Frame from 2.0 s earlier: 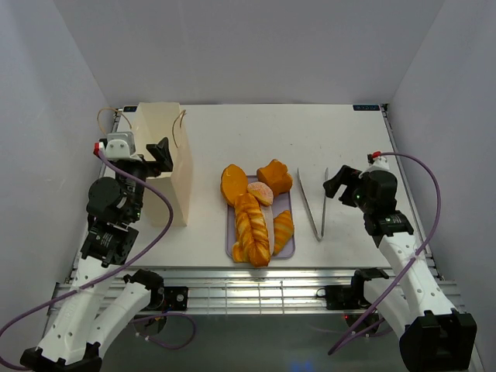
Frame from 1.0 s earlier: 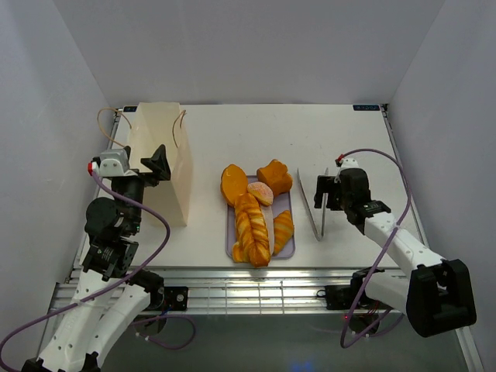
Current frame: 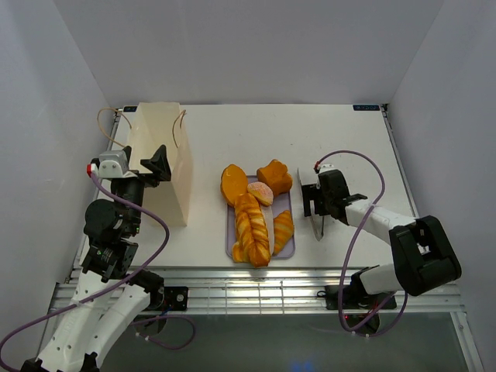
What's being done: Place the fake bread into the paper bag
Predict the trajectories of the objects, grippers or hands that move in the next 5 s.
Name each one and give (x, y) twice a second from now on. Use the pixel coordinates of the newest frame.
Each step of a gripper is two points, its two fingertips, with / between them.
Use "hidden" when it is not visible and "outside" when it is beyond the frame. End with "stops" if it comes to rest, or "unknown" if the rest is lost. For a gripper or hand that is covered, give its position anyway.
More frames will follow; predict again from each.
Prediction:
robot's right gripper: (306, 208)/(328, 205) (304, 206)/(327, 204) (304, 204)/(326, 203) (305, 204)/(324, 204) (310, 206)/(326, 206) (312, 203)/(330, 203) (308, 202)/(326, 201) (310, 196)/(328, 195) (310, 202)/(330, 200) (306, 204)/(330, 200) (304, 225)/(326, 223)

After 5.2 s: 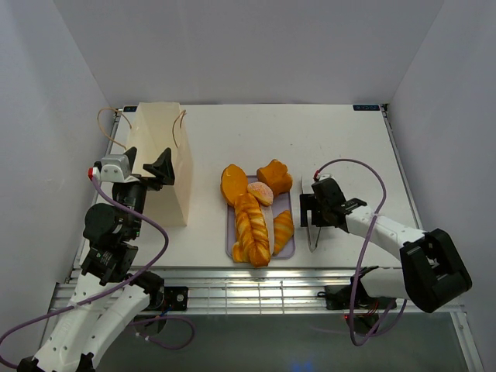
metal tongs: (315, 212) (315, 212) (315, 213) (316, 212) (321, 206) (324, 206) (324, 200) (318, 190) (306, 184) (300, 184) (300, 187)
robot's right gripper: (303, 221)/(326, 220) (301, 216)/(325, 217) (304, 216)/(323, 217) (308, 216)/(323, 216) (314, 210)/(329, 210) (316, 209)/(331, 208) (316, 200)/(331, 198) (311, 196)/(325, 193) (296, 185)/(309, 182) (293, 187)/(305, 185) (294, 190)/(304, 189)

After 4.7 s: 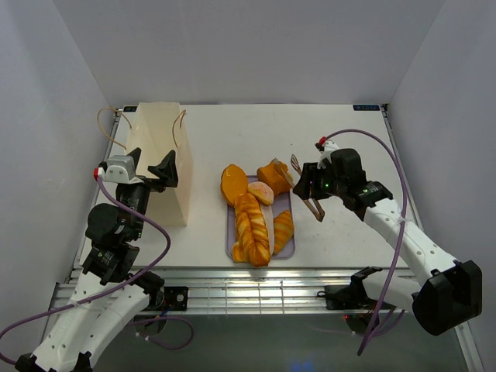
metal tongs: (301, 186) (300, 188) (299, 187) (300, 182) (299, 176) (293, 147) (269, 122) (223, 105) (196, 118) (187, 129) (187, 133)
orange muffin-shaped bread: (274, 177) (274, 177) (273, 177) (273, 172) (271, 166) (259, 131) (227, 107) (174, 89) (151, 109) (145, 126) (156, 157)
small sugared bun: (260, 193) (260, 193) (260, 194) (261, 191) (256, 184) (263, 171) (268, 164) stops
robot's left gripper: (139, 148)/(172, 150) (139, 148)/(172, 150) (138, 149)/(171, 151) (134, 147)/(167, 149) (103, 157)/(137, 156) (95, 191)/(123, 178) (92, 199)/(119, 186) (95, 199)/(122, 187) (95, 199)/(124, 188) (97, 199)/(126, 189) (106, 198)/(135, 189)
robot's right gripper: (294, 190)/(306, 188) (293, 190)/(303, 190) (294, 190)/(299, 190) (296, 183)/(299, 183) (295, 178)/(298, 177) (295, 143)/(297, 142) (271, 131)/(272, 130) (228, 111)/(228, 109) (192, 129)/(193, 128) (189, 139)/(191, 137) (189, 141)/(193, 137)

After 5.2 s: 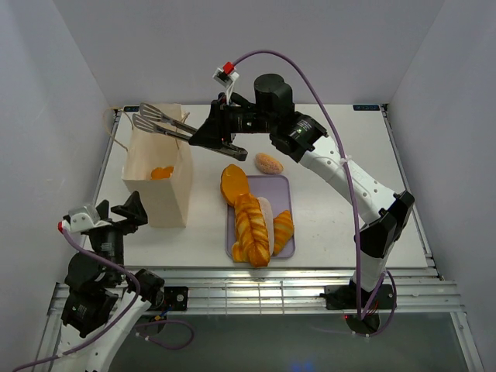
metal tongs: (187, 134) (196, 132) (211, 129) (283, 152) (289, 159) (290, 164) (290, 169) (290, 173) (290, 172) (289, 168) (288, 158)
orange muffin-shaped bread: (163, 178) (167, 166) stops
small sugared bun: (268, 164) (268, 164) (268, 164) (268, 164) (268, 164) (268, 164) (269, 164) (270, 163) (270, 163) (269, 161) (265, 148)
robot's right gripper: (188, 141)/(193, 136) (186, 140)/(190, 134) (213, 138)/(218, 130) (277, 156)/(287, 153) (281, 162)/(294, 160) (283, 167)/(296, 164) (282, 174)/(295, 171) (284, 176)/(291, 175) (284, 174)/(291, 173) (284, 170)/(289, 169) (283, 160)/(289, 159)

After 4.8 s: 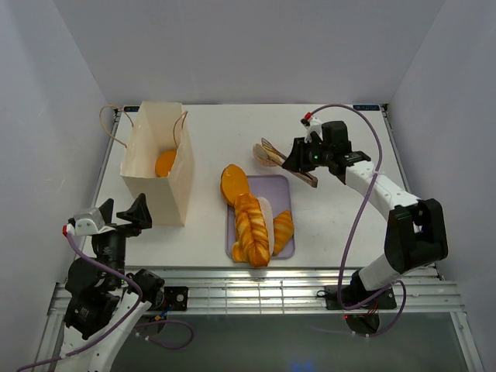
metal tongs: (288, 163) (288, 150) (270, 142) (247, 133) (213, 139) (193, 145) (190, 149) (197, 153) (242, 176) (294, 191) (309, 195)
small sugared bun: (267, 155) (261, 136) (236, 125) (206, 113) (171, 123) (154, 137) (157, 178) hidden hidden hidden hidden
robot's right gripper: (283, 165)/(288, 164) (283, 152)/(288, 151) (267, 148)/(271, 144) (246, 139)/(250, 134) (214, 143)/(217, 137) (194, 153)/(197, 146) (190, 158)/(195, 149) (193, 161)/(199, 151) (243, 183)/(249, 173) (292, 192)/(302, 190) (307, 192)/(318, 193)

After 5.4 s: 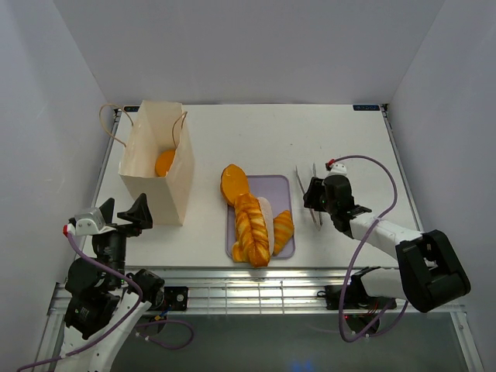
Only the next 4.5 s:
metal tongs: (312, 197) (310, 196) (309, 194) (308, 192) (308, 189) (309, 185) (310, 179) (302, 192) (294, 213) (288, 226)
robot's right gripper: (305, 196)/(317, 197) (302, 194)/(315, 195) (300, 195)/(315, 195) (300, 196)/(316, 195) (300, 196)/(314, 194) (300, 187)/(314, 185) (303, 184)/(316, 181) (292, 198)/(303, 192) (288, 222)/(298, 216) (282, 234)/(292, 227)

